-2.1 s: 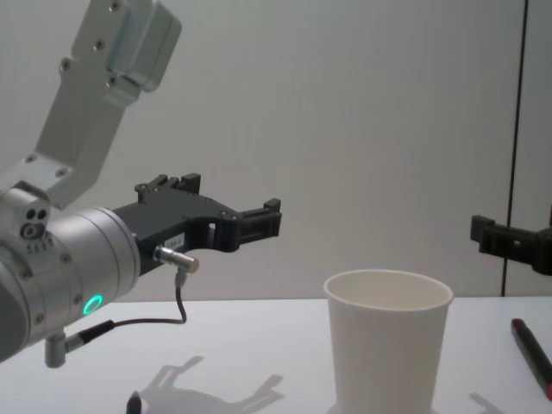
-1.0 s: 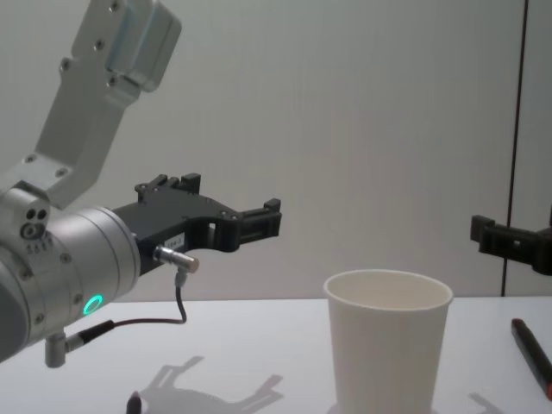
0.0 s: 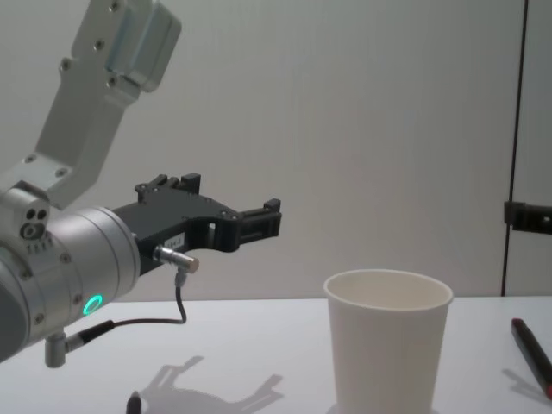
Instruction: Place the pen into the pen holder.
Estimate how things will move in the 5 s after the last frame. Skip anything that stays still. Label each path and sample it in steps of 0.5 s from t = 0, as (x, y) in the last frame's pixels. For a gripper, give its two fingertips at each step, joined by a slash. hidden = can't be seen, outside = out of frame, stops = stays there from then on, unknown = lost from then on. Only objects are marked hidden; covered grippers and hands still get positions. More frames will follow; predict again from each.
right gripper: (511, 214)/(550, 202) (525, 251)/(550, 240) (524, 285)/(550, 276) (508, 303)/(550, 294) (489, 317)/(550, 308) (478, 325)/(548, 316) (473, 329)/(542, 320) (484, 331)/(516, 325) (492, 331)/(505, 326) stops

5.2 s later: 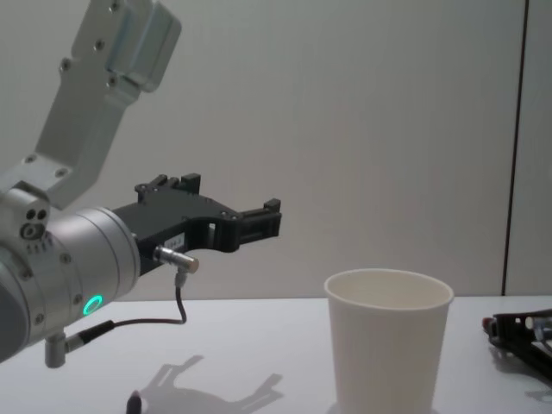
black marker with red ends: (530, 356) (524, 347) (506, 309) (485, 236) (467, 148) (428, 67) (383, 49) (375, 86) (375, 119) (375, 150) (378, 169)
right gripper: (492, 331)/(505, 326) (485, 322)/(498, 317) (466, 282)/(480, 279) (448, 208)/(462, 204) (435, 115)/(449, 111) (397, 30)/(412, 26) (344, 4)/(361, 2) (328, 37)/(345, 35) (327, 69)/(346, 67) (329, 99)/(348, 96) (333, 118)/(353, 114)

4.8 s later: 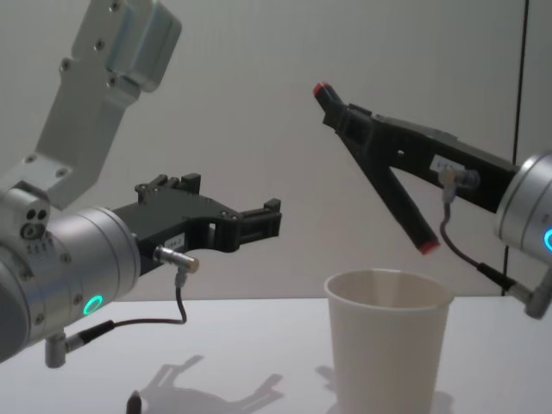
black marker with red ends: (375, 168) (382, 171) (385, 173) (390, 183) (395, 196) (395, 207) (392, 212) (371, 288) (370, 306) (373, 308) (367, 319)
right gripper: (329, 116)/(349, 113) (337, 121)/(358, 116) (340, 123)/(361, 118) (345, 134)/(366, 128) (349, 147)/(371, 141) (350, 157)/(372, 151) (347, 160)/(369, 154) (336, 156)/(378, 159) (329, 151)/(388, 158) (338, 129)/(406, 139) (404, 44)/(465, 59)

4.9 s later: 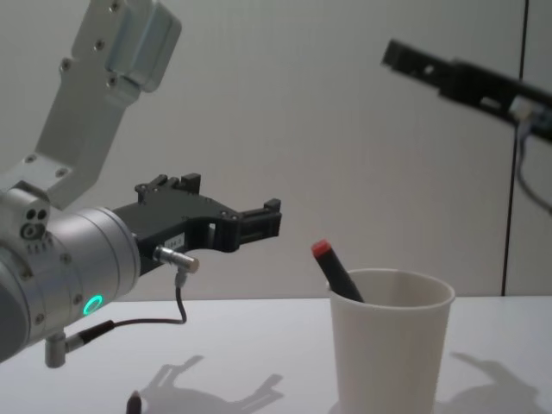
left gripper: (193, 184)/(274, 217) (193, 184)/(274, 217) (193, 185)/(274, 218) (156, 212)/(240, 241) (97, 279)/(188, 303) (71, 350)/(167, 371) (81, 394)/(179, 412) (82, 409)/(184, 412) (82, 412)/(186, 412) outside outside
right gripper: (389, 53)/(448, 71) (462, 6)/(529, 13) (483, 0)/(550, 0) (492, 0)/(550, 0) (500, 0)/(550, 0) stops

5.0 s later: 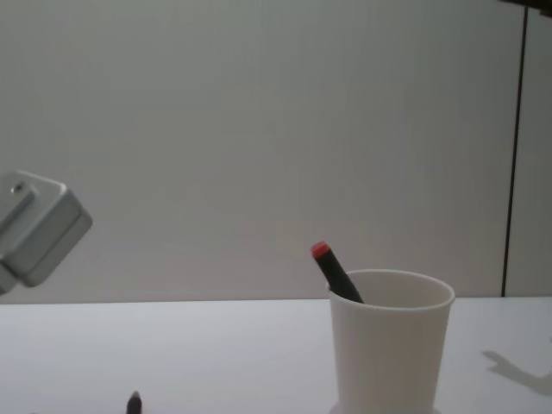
black and silver pen: (134, 409) (134, 409) (141, 410) (174, 412) (173, 412) (153, 405) (116, 387) (96, 303) (102, 184) (149, 97) (204, 19)
left gripper: outside outside outside outside outside outside (83, 384)/(103, 394) (70, 307)/(90, 316) (77, 187)/(99, 196) (128, 97)/(149, 105) (188, 16)/(208, 23)
right gripper: (503, 0)/(550, 0) (503, 0)/(550, 0) (503, 0)/(550, 0) (503, 0)/(550, 0) (503, 0)/(550, 0) (503, 0)/(550, 0) (503, 0)/(550, 0) (503, 0)/(550, 0) (503, 0)/(550, 0) (482, 0)/(527, 0) (455, 0)/(496, 1)

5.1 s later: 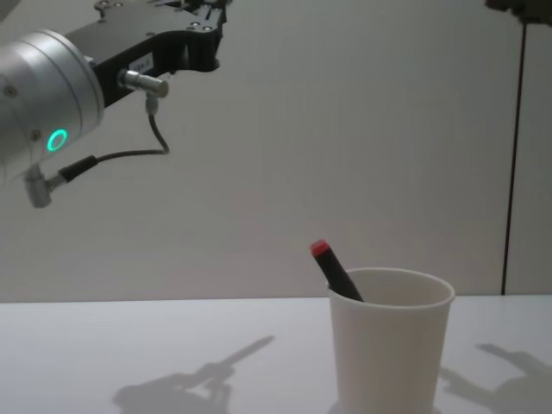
black and silver pen: (216, 3) (224, 7) (233, 10) (229, 12) (223, 15) (218, 19) (216, 22) (216, 25) stops
left gripper: (200, 0)/(220, 7) (207, 4)/(227, 11) (214, 7)/(235, 15) (210, 9)/(231, 17) (203, 13)/(224, 21) (197, 17)/(218, 25) (195, 22)/(215, 29) (195, 25)/(215, 32) stops
right gripper: (450, 0)/(490, 1) (409, 0)/(438, 0) (367, 0)/(386, 0) (329, 0)/(344, 0) (299, 0)/(311, 0) (272, 0)/(283, 3) (256, 0)/(266, 17) (246, 0)/(257, 31) (233, 0)/(244, 34) (227, 0)/(238, 34) (227, 0)/(237, 33)

